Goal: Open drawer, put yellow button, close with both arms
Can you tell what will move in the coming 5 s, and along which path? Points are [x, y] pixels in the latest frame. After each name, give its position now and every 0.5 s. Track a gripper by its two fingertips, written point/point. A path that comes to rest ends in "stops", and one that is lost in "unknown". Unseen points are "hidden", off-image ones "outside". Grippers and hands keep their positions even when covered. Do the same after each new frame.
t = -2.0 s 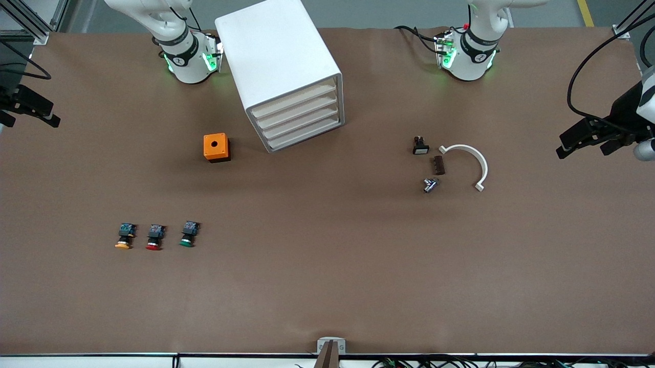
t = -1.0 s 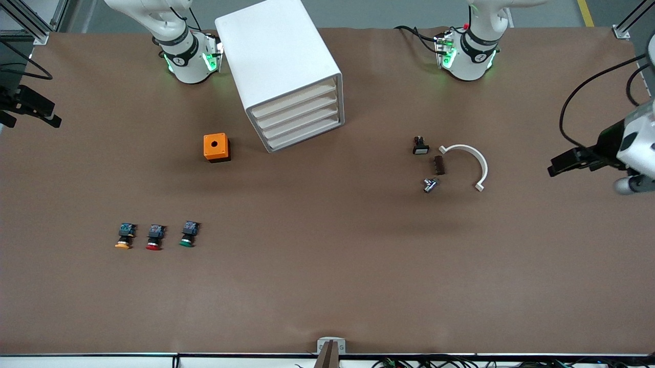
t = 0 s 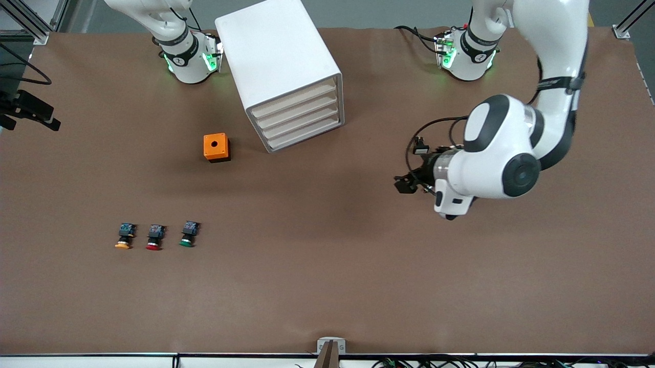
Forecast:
yellow push button: [125, 236] [125, 236] [125, 236] [125, 236] [125, 236] [125, 236] [125, 236] [125, 236] [127, 233] [145, 205] [173, 176]
white drawer: [280, 64] [280, 64] [280, 64] [280, 64] [280, 64] [280, 64] [281, 66] [289, 83] [296, 99] [299, 105] [301, 110]
robot's left gripper: [399, 180]/[424, 160] [354, 148]/[367, 119] [335, 126]/[339, 100] [326, 120]/[327, 106] [317, 109]/[317, 97] [309, 94]/[309, 86] [308, 90]/[308, 87] [313, 98]/[313, 96] [326, 121]/[325, 118] [334, 133]/[334, 130] [333, 144]/[337, 128]
robot's right gripper: [16, 126]/[57, 127] [13, 128]/[54, 129] [18, 151]/[59, 153] [47, 200]/[81, 204] [77, 227]/[108, 230] [95, 231]/[124, 233] [107, 230]/[134, 233] [113, 230]/[136, 232] [121, 231]/[132, 232] [125, 207]/[137, 210] [175, 163]/[187, 170]

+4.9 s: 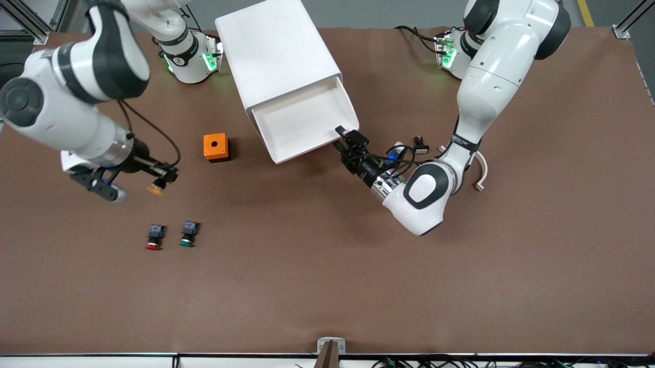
yellow push button: [161, 182] [239, 143] [293, 109] [311, 110] [321, 114] [323, 115] [323, 113] [323, 113] hidden hidden hidden
white drawer: [301, 110] [301, 110] [301, 110] [301, 110] [301, 110] [301, 110] [301, 110] [301, 110] [301, 110] [295, 98] [289, 84]
robot's left gripper: [334, 141]/[336, 128] [331, 154]/[345, 128] [341, 171]/[362, 146] [342, 192]/[365, 172] [347, 205]/[373, 186] [348, 203]/[375, 186] [332, 190]/[361, 176] [314, 173]/[344, 162] [305, 159]/[334, 150] [297, 147]/[325, 139] [287, 132]/[315, 122]
robot's right gripper: [164, 169]/[176, 176] [245, 130]/[255, 140] [296, 101]/[303, 111] [315, 100]/[321, 110] [325, 106]/[331, 117] [301, 104]/[320, 127] [217, 125]/[249, 142] [98, 152]/[137, 156] [50, 155]/[90, 155] [36, 154]/[75, 154] [37, 155]/[77, 155]

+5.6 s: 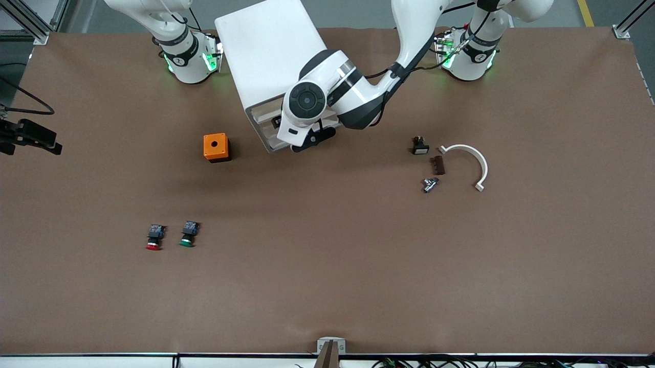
robot's left gripper: [283, 121]/[309, 109] [281, 116]/[306, 103] [285, 125]/[312, 112] [340, 150]/[371, 134] [434, 143]/[471, 133] [529, 151]/[568, 146] [540, 150]/[580, 146] [535, 155]/[577, 153] [531, 143]/[572, 140] [531, 138]/[572, 134] [536, 138]/[578, 134]
robot's right gripper: [15, 151]/[58, 151] [23, 140]/[65, 141] [32, 124]/[74, 126] [24, 120]/[66, 122] [22, 117]/[64, 119] [21, 116]/[63, 119] [23, 114]/[65, 116] [29, 113]/[71, 115] [28, 118]/[70, 120] stops

